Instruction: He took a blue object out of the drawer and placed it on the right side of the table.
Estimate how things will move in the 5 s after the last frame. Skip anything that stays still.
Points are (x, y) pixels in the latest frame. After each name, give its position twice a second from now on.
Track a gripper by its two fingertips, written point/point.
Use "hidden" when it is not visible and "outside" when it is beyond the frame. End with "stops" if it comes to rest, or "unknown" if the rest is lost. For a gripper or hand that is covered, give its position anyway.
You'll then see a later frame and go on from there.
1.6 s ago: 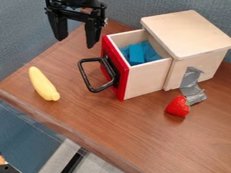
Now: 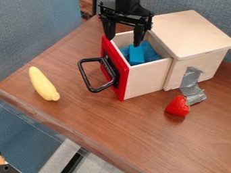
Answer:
blue block: (136, 56) (136, 56) (136, 56) (136, 57) (136, 57) (140, 45) (148, 56) (155, 74) (162, 96) (163, 120) (158, 131)
black robot gripper: (110, 40)/(136, 47) (117, 44)/(143, 50) (123, 49)/(148, 56) (124, 55)/(147, 61) (125, 60)/(144, 65) (130, 46)/(150, 50) (138, 55)/(159, 61) (147, 71)/(167, 80) (154, 90)/(174, 102) (158, 113)/(174, 128) (152, 124)/(167, 139)

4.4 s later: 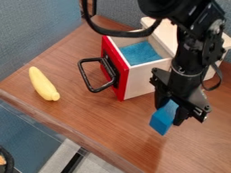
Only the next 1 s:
blue block: (165, 117) (158, 129) (157, 133)
black robot gripper: (160, 110)/(177, 125) (153, 123)/(168, 138) (149, 126)/(167, 145)

